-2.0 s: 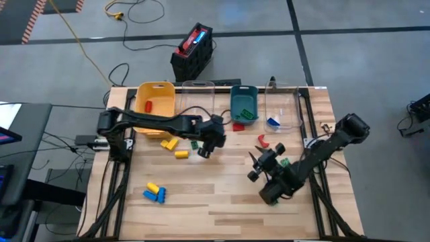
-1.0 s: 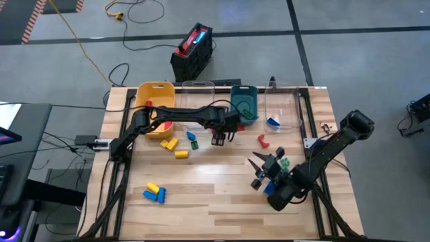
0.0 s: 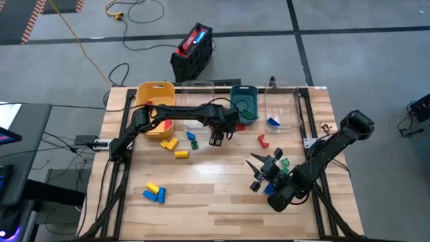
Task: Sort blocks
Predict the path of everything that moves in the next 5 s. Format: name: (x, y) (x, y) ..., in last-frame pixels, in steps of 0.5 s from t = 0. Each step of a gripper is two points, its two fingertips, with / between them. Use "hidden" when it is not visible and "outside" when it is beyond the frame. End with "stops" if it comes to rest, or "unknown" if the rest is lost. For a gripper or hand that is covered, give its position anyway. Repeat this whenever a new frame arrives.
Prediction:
robot's left gripper: (222, 126)/(221, 134) (221, 131)/(218, 138) (221, 140)/(219, 145) (207, 138)/(206, 143) (163, 111)/(167, 116) (156, 114)/(161, 118) (166, 119)/(170, 129) (178, 144)/(178, 155) (184, 148)/(184, 158) (183, 153)/(183, 159) (183, 157)/(183, 160)
robot's right gripper: (246, 160)/(251, 154) (245, 160)/(250, 154) (245, 161)/(250, 154) (242, 164)/(247, 157) (235, 165)/(238, 158) (236, 167)/(239, 159) (245, 161)/(249, 153) (242, 160)/(246, 153) (247, 173)/(251, 165) stops

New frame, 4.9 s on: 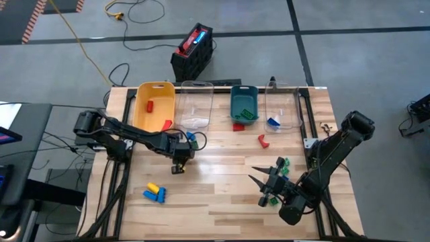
robot's left gripper: (183, 156)/(183, 160) (182, 157)/(182, 164) (181, 157)/(182, 163) (180, 156)/(181, 161) (185, 143)/(185, 148) (194, 110)/(194, 115) (190, 99)/(192, 103) (184, 94)/(186, 98) (194, 106)/(195, 111) (205, 117)/(205, 122) (195, 108)/(195, 113)

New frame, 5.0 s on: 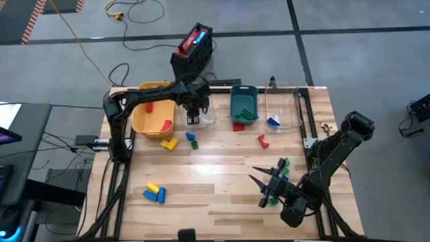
yellow block: (153, 188) (153, 188) (153, 188) (153, 188) hidden (153, 188) (154, 188) (154, 187) (157, 181) (165, 168) hidden
blue block: (150, 196) (150, 196) (150, 196) (150, 196) (150, 196) hidden hidden hidden hidden (167, 158) (197, 162)
robot's left gripper: (195, 108)/(195, 113) (192, 101)/(193, 110) (193, 117)/(193, 127) (176, 144)/(177, 154) (163, 165)/(163, 175) (148, 191)/(146, 201) (149, 190)/(147, 200) (150, 192)/(148, 198) (145, 187)/(144, 191) (166, 157)/(167, 161) (208, 160)/(207, 164)
robot's right gripper: (249, 175)/(253, 167) (250, 177)/(254, 169) (256, 180)/(260, 172) (254, 180)/(258, 172) (251, 179)/(254, 171) (249, 178)/(253, 170) (249, 179)/(253, 171) (250, 180)/(253, 172) (250, 180)/(253, 172) (247, 174)/(250, 166) (224, 177)/(226, 167)

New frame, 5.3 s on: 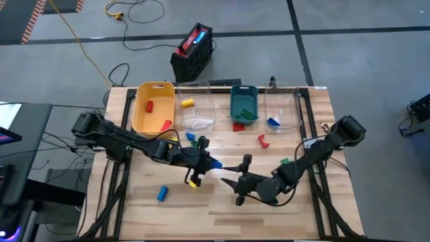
blue block: (215, 165) (218, 167) (219, 169) (219, 170) (219, 170) (220, 167) (239, 146) (267, 120) hidden hidden hidden
robot's left gripper: (218, 163)/(217, 167) (222, 164)/(221, 169) (223, 168)/(222, 172) (223, 169)/(222, 173) (223, 169)/(222, 173) (223, 166)/(222, 171) (212, 143)/(213, 153) (209, 151)/(209, 161) (203, 151)/(204, 161) (196, 150)/(197, 160) (197, 153)/(198, 163)
robot's right gripper: (221, 179)/(223, 168) (220, 179)/(222, 168) (218, 176)/(220, 165) (218, 176)/(220, 164) (217, 173)/(221, 159) (218, 169)/(220, 163) (228, 156)/(230, 152) (273, 106)/(277, 104) (276, 112)/(278, 110) (274, 115)/(282, 109) (269, 145)/(274, 135)

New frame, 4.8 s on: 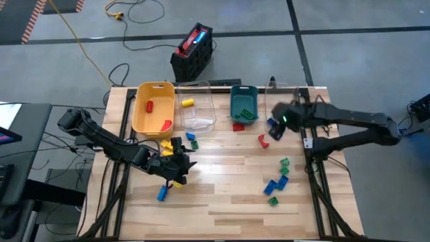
robot's left gripper: (196, 152)/(197, 162) (196, 155)/(196, 165) (195, 156)/(196, 166) (179, 172)/(177, 182) (162, 192)/(166, 202) (155, 191)/(162, 198) (155, 191)/(163, 198) (158, 188)/(166, 195) (159, 189)/(164, 196) (161, 190)/(163, 193) (181, 168)/(182, 172)
robot's right gripper: (270, 124)/(276, 116) (275, 177)/(275, 165) (284, 194)/(282, 182) (270, 190)/(270, 177) (249, 175)/(254, 165) (240, 163)/(246, 154) (239, 158)/(246, 150) (239, 160)/(245, 151) (239, 161)/(245, 151) (239, 161)/(245, 152) (229, 169)/(233, 159)

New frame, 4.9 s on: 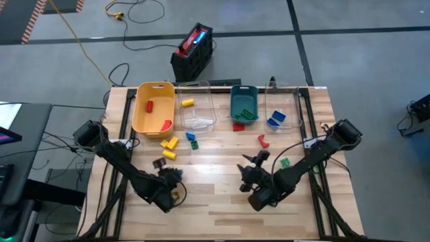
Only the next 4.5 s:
blue block: hidden (198, 169) (202, 169) (210, 161) (213, 163) (214, 164) (214, 164) (222, 159) hidden hidden
robot's left gripper: (176, 172)/(177, 176) (199, 166)/(199, 170) (205, 166)/(205, 170) (214, 158)/(213, 163) (217, 162)/(217, 167) (217, 163)/(217, 168) (218, 164)/(217, 169) (213, 152)/(214, 163) stops
robot's right gripper: (237, 164)/(242, 155) (217, 168)/(219, 156) (230, 159)/(233, 147) (225, 165)/(227, 153) (213, 171)/(215, 158) (211, 171)/(212, 159) (212, 168)/(212, 161) (217, 162)/(218, 157) (262, 121)/(265, 119) (274, 116)/(277, 114)

